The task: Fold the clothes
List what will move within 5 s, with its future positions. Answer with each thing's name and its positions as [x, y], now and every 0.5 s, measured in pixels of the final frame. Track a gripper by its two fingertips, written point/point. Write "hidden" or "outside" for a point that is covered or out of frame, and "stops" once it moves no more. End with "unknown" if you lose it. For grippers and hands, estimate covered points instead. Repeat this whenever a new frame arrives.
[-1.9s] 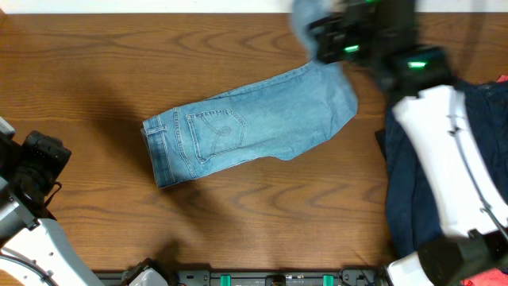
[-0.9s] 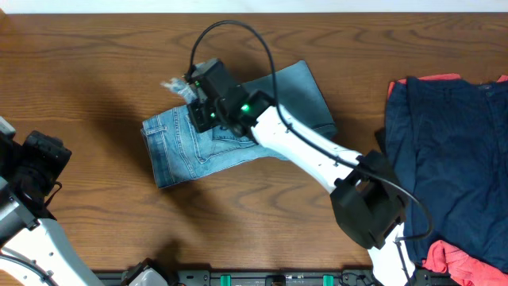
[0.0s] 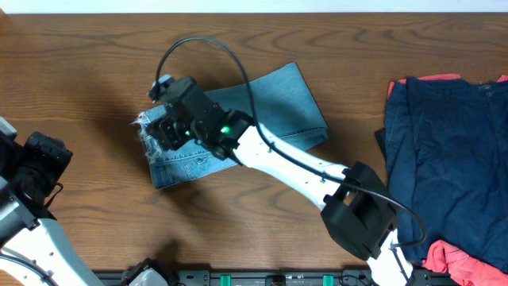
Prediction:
light blue jeans: [237, 128] [237, 128] [237, 128] [237, 128] [237, 128] [236, 128] [232, 131] [228, 135] [217, 140] [203, 145] [198, 149]
robot's left gripper: [60, 141]/[61, 140] [114, 119]/[115, 118] [176, 136]/[177, 136] [151, 154]/[153, 153] [116, 148]/[142, 131] [144, 145]/[169, 135] [154, 148]/[166, 143] [162, 158]/[164, 157] [130, 140]/[132, 139] stops
robot's right gripper: [149, 130]/[170, 115] [247, 90]/[258, 88] [293, 118]/[296, 118] [299, 127]/[299, 127] [291, 113]/[296, 113] [244, 130]/[248, 129] [243, 134]/[247, 133] [245, 136]/[248, 135] [235, 128]/[236, 128] [193, 143]/[193, 143] [191, 151]/[191, 151]

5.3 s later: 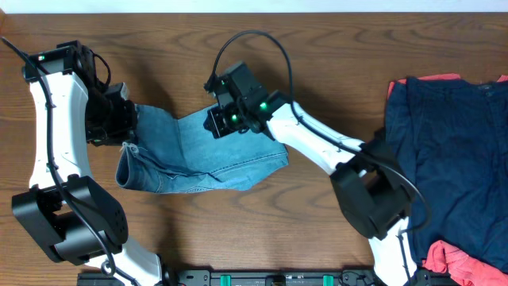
light blue jeans: [198, 151] [204, 150] [215, 151] [228, 150] [237, 149] [245, 147] [248, 145] [248, 145] [248, 145] [251, 150] [252, 154]
robot's left gripper: [135, 142]/[137, 141] [150, 132]/[152, 131] [182, 114]/[183, 113] [192, 114]/[193, 113] [205, 112]/[206, 112] [248, 116]/[255, 116] [263, 129]/[285, 129] [211, 110]/[231, 108] [219, 144]/[227, 144] [223, 165]/[230, 165] [223, 126]/[232, 127]
robot's right gripper: [205, 128]/[205, 128] [193, 166]/[193, 166] [203, 168]/[204, 168] [263, 117]/[265, 118] [283, 136]/[283, 136] [283, 136]/[283, 136] [278, 136]/[285, 137] [303, 92]/[313, 93] [273, 156]/[277, 155] [277, 159]/[280, 159] [275, 102]/[276, 102]

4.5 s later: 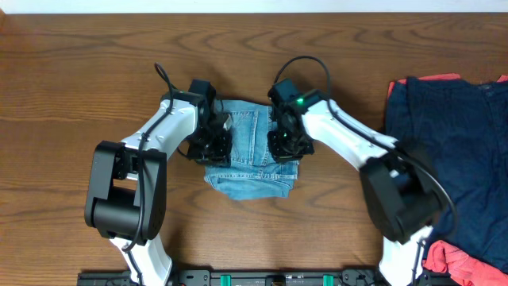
light blue jeans: [251, 150] [252, 154] [252, 154] [255, 161] [256, 164] [250, 155] [240, 141] [240, 141] [242, 138] [240, 131] [238, 128]
robot's left gripper: [222, 167]/[230, 167] [224, 120]/[233, 121] [226, 117]/[234, 118] [210, 134]/[223, 134] [219, 166]/[220, 166] [224, 172]/[225, 172] [185, 127]/[197, 122] [204, 184]/[222, 171] [213, 173]/[230, 158] [213, 156]/[228, 139] [217, 152]/[226, 140]
robot's right gripper: [278, 158]/[281, 157] [275, 104]/[276, 104] [276, 131]/[277, 131] [286, 137]/[291, 137] [286, 132]/[289, 132] [298, 131]/[301, 131] [272, 127]/[277, 125] [272, 126]/[285, 124] [276, 133]/[285, 132] [274, 133]/[282, 133] [272, 135]/[280, 134]

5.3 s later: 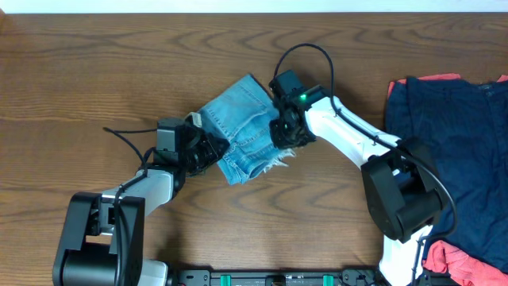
light blue jeans: [245, 130] [170, 117] [124, 105] [126, 108] stops
robot's left gripper: [227, 144]/[228, 144] [147, 109]/[148, 108] [107, 134]/[114, 117] [95, 125]/[100, 106] [106, 137]/[138, 126] [140, 129]/[188, 140] [123, 148]/[174, 155] stops
robot's right gripper: [278, 144]/[285, 143] [293, 122]/[301, 122] [290, 118]/[299, 117] [286, 115]/[300, 114] [296, 104]/[315, 98] [307, 103]/[339, 91] [312, 125]/[359, 109] [335, 113]/[385, 102] [378, 137]/[424, 139] [371, 155]/[412, 157] [369, 157]/[410, 159]

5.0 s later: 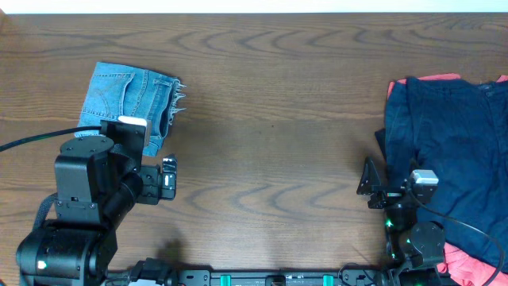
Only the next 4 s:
robot's left gripper: [122, 148]/[173, 155] [122, 148]/[173, 155] [102, 148]/[159, 154] [123, 159]/[172, 162] [139, 157]/[183, 160] [143, 159]/[186, 162] stops

